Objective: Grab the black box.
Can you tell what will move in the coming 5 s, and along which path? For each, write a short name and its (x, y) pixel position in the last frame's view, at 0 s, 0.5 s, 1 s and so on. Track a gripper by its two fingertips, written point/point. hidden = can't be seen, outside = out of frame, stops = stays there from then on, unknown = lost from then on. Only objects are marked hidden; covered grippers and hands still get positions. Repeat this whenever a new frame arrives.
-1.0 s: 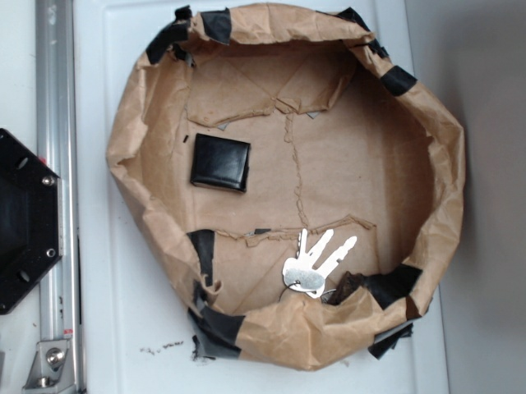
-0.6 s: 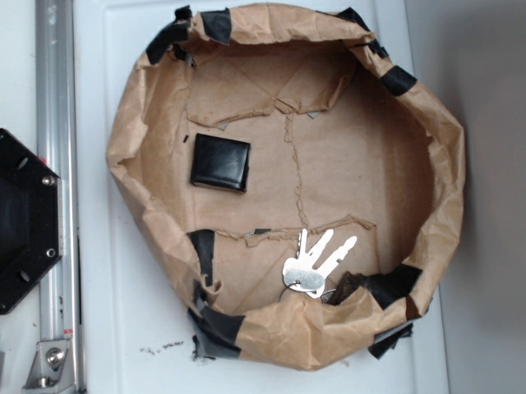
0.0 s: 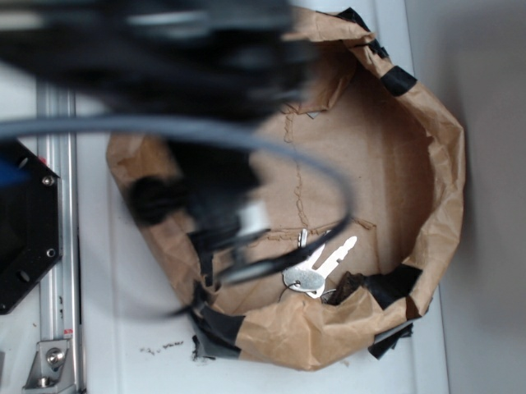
gripper: (230, 226)/(212, 111) (254, 189)/(254, 92) (242, 196)/(245, 103) (230, 204)/(235, 113) (212, 205)/(220, 119) (208, 181)/(220, 101) (208, 187)/(221, 108) (208, 197)/(220, 119) (214, 203)/(223, 126) (228, 209)/(232, 138) (228, 210)/(232, 144)

